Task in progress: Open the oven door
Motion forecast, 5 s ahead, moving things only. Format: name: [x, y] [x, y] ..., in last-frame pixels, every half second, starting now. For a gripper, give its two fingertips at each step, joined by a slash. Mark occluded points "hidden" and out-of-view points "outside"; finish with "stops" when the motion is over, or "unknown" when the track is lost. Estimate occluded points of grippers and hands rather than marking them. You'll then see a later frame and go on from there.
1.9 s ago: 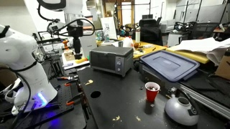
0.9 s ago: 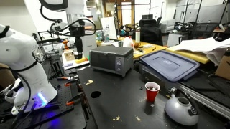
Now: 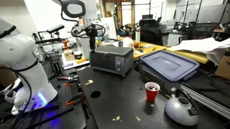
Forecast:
gripper: [94, 53]/[94, 48] [101, 53]/[102, 48] [105, 55]/[106, 49] [104, 58]/[107, 52] [101, 59]/[104, 53] [99, 60]/[102, 54] [96, 63]/[100, 57] [96, 64]/[100, 56] [96, 65]/[100, 56] stops

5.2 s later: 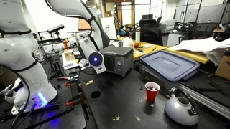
toaster oven door: [103, 62] [103, 62] [103, 62] [101, 62] [100, 64] [99, 65] [98, 66] [97, 68] [97, 69] [97, 71] [97, 72]
gripper: [95, 65]/[99, 56] [95, 66]/[98, 57] [96, 67]/[98, 57] [95, 70]/[96, 60] [95, 70]/[95, 60] [95, 71]/[95, 60] [94, 70]/[95, 60] [92, 70]/[92, 59] [91, 70]/[91, 59] [90, 72]/[91, 61] [89, 75]/[90, 65]

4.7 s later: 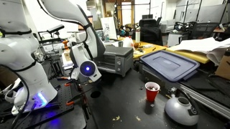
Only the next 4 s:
gripper: [89, 73]/[91, 63] [89, 77]/[91, 67] [90, 81]/[93, 71] [91, 83]/[94, 73] [93, 85]/[95, 75] [95, 86]/[98, 76] [96, 84]/[98, 74] [99, 77]/[99, 69] [100, 67]/[98, 61]

